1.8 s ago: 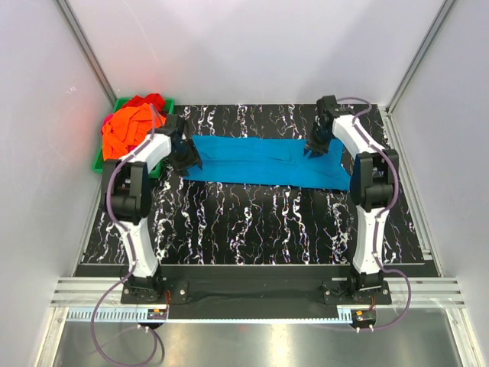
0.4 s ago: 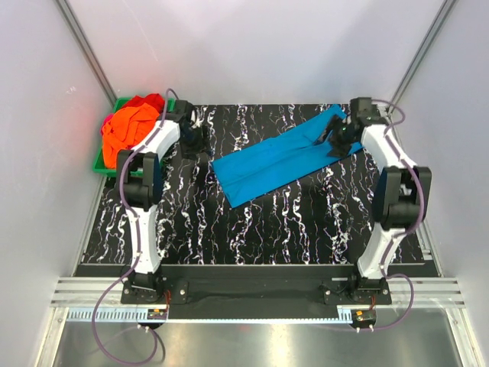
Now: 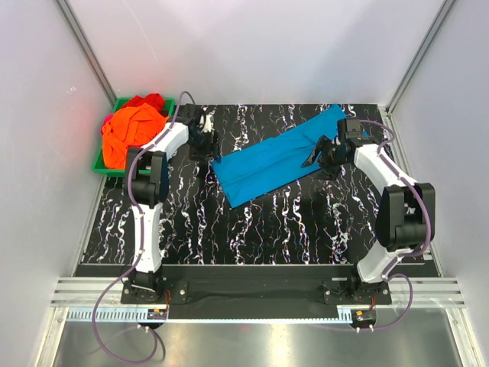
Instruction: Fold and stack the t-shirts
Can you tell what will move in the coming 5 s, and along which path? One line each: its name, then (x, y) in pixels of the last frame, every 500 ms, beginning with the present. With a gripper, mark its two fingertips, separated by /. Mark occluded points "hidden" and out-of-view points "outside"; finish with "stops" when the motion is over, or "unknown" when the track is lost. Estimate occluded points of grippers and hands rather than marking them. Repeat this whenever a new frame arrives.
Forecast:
blue t-shirt: (285, 157) (285, 157) (271, 176) (270, 187) stops
robot's left gripper: (205, 162)/(220, 161) (212, 163)/(212, 163) (204, 209)/(204, 209) (211, 230)/(211, 230) (217, 229)/(217, 229) (223, 226)/(223, 226) (205, 222)/(215, 218) (212, 235)/(221, 231) (197, 225)/(211, 221) (206, 232)/(219, 229) (209, 231)/(216, 230)
robot's right gripper: (302, 166)/(315, 177) (303, 178)/(315, 189) (318, 169)/(329, 180) (316, 150)/(322, 156) (313, 130)/(318, 134) (310, 146)/(320, 154) (261, 221)/(263, 222) (262, 248)/(264, 249) (254, 247)/(263, 250) (266, 259)/(277, 264) (270, 260)/(275, 262)

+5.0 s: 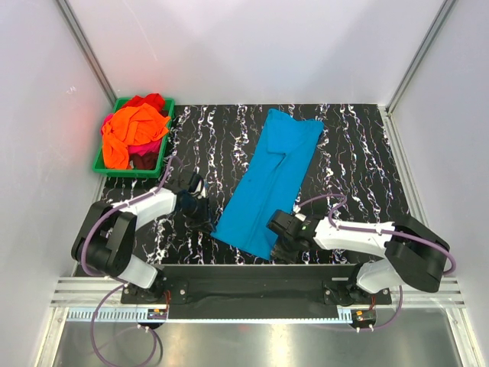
blue t-shirt: (271, 183) (271, 183) (271, 183) (271, 183) (271, 183) (271, 183) (272, 183) (273, 183) (275, 180) (278, 168) (280, 161)
robot's left gripper: (210, 232)/(215, 230) (209, 232)/(217, 230) (205, 231)/(218, 229) (206, 232)/(220, 230) (210, 233)/(217, 231) (212, 233)/(216, 233) (215, 234)/(215, 234) (215, 234)/(215, 234) (221, 219)/(221, 219) (236, 182)/(236, 182) (246, 152)/(246, 152)
robot's right gripper: (271, 260)/(275, 262) (264, 257)/(271, 261) (271, 261)/(281, 266) (270, 259)/(280, 265) (270, 254)/(278, 258) (271, 253)/(280, 258) (266, 252)/(275, 257) (278, 255)/(278, 255) (282, 250)/(282, 250) (297, 216)/(297, 216) (306, 182)/(306, 182)

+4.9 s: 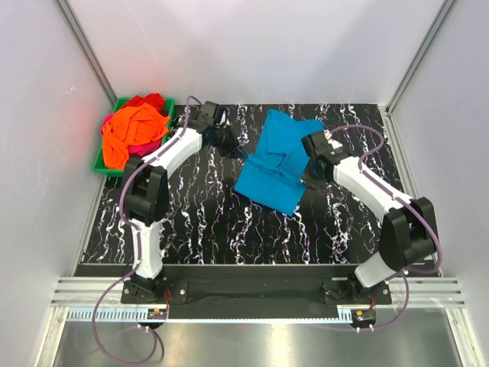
robot's left gripper: (246, 155)/(246, 155) (252, 149)/(252, 149) (254, 140)/(254, 140) (253, 144)/(253, 144) (248, 141)/(254, 134) (248, 158)/(253, 155) (246, 172)/(251, 169) (244, 175)/(250, 172) (246, 176)/(252, 174) (247, 180)/(253, 178) (245, 181)/(253, 177)
robot's right gripper: (306, 186)/(306, 186) (309, 170)/(309, 170) (311, 167)/(311, 167) (311, 165)/(311, 165) (309, 160)/(314, 163) (304, 166)/(305, 167) (302, 159)/(303, 159) (291, 157)/(293, 157) (283, 147)/(284, 147) (283, 148)/(285, 148) (285, 154)/(288, 155)

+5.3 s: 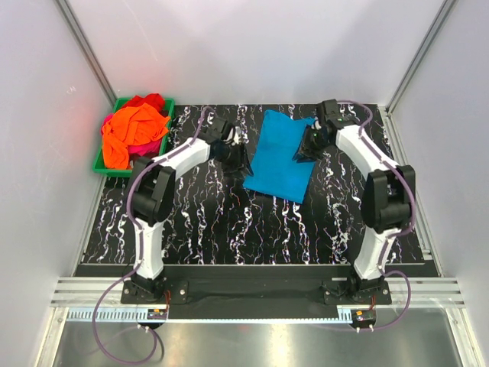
blue t-shirt: (283, 158) (283, 158) (282, 159) (279, 162) (278, 163) (278, 163) (276, 166) (273, 169) (270, 175) (268, 180) (270, 183)
robot's left gripper: (243, 177)/(253, 174) (242, 183)/(251, 181) (245, 187)/(245, 187) (239, 197)/(245, 195) (239, 190)/(249, 188) (240, 192)/(248, 190) (245, 190)/(245, 190) (240, 201)/(240, 201) (239, 213)/(239, 213) (237, 215)/(237, 215) (239, 222)/(239, 222)
robot's right gripper: (293, 159)/(297, 161) (297, 196)/(304, 201) (302, 205)/(302, 205) (300, 200)/(306, 203) (298, 203)/(303, 206) (298, 203)/(302, 205) (300, 203)/(300, 203) (301, 209)/(301, 209) (303, 216)/(303, 216) (304, 214)/(304, 214) (307, 223)/(307, 223)

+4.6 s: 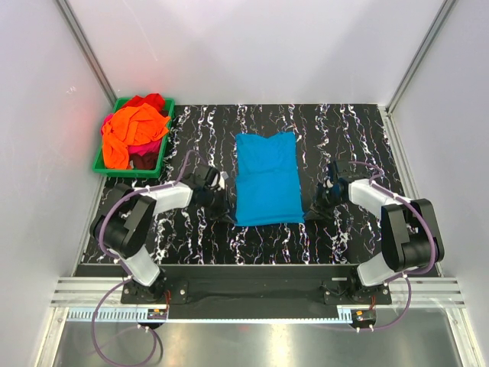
blue t-shirt: (268, 180) (271, 183) (273, 186) (275, 188) (275, 188) (275, 189) (276, 187) (275, 179) (274, 171) (273, 164) (273, 160)
robot's left gripper: (237, 221)/(237, 221) (239, 224)/(240, 224) (233, 228)/(242, 224) (241, 234)/(252, 230) (245, 235)/(251, 233) (248, 235)/(248, 235) (248, 222)/(248, 222) (249, 187)/(249, 187) (242, 163)/(242, 163) (243, 145)/(243, 145) (243, 137)/(245, 135)
robot's right gripper: (305, 217)/(305, 217) (308, 226)/(308, 226) (308, 224)/(315, 229) (308, 231)/(314, 235) (308, 232)/(310, 234) (310, 232)/(310, 232) (313, 225)/(313, 225) (314, 187)/(314, 187) (308, 151)/(308, 151) (300, 136)/(300, 136) (299, 133)/(300, 134)

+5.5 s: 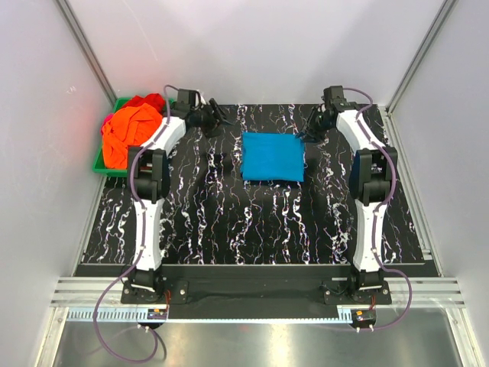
blue t-shirt: (273, 157) (275, 164) (278, 170) (279, 170) (279, 170) (276, 171) (276, 171) (274, 171) (269, 170) (265, 176) (262, 180)
robot's left gripper: (224, 133)/(234, 124) (227, 157)/(238, 151) (243, 156)/(251, 152) (254, 170)/(262, 166) (252, 161)/(261, 156) (243, 169)/(252, 164) (229, 167)/(240, 161) (219, 173)/(231, 168) (216, 182)/(229, 177) (216, 179)/(229, 174) (220, 173)/(234, 169)
robot's right gripper: (296, 137)/(302, 141) (300, 177)/(302, 178) (295, 180)/(299, 183) (304, 169)/(308, 172) (286, 163)/(288, 164) (274, 200)/(275, 201) (296, 178)/(304, 184) (304, 181)/(313, 187) (291, 178)/(294, 179) (278, 198)/(283, 198) (298, 193)/(308, 197)

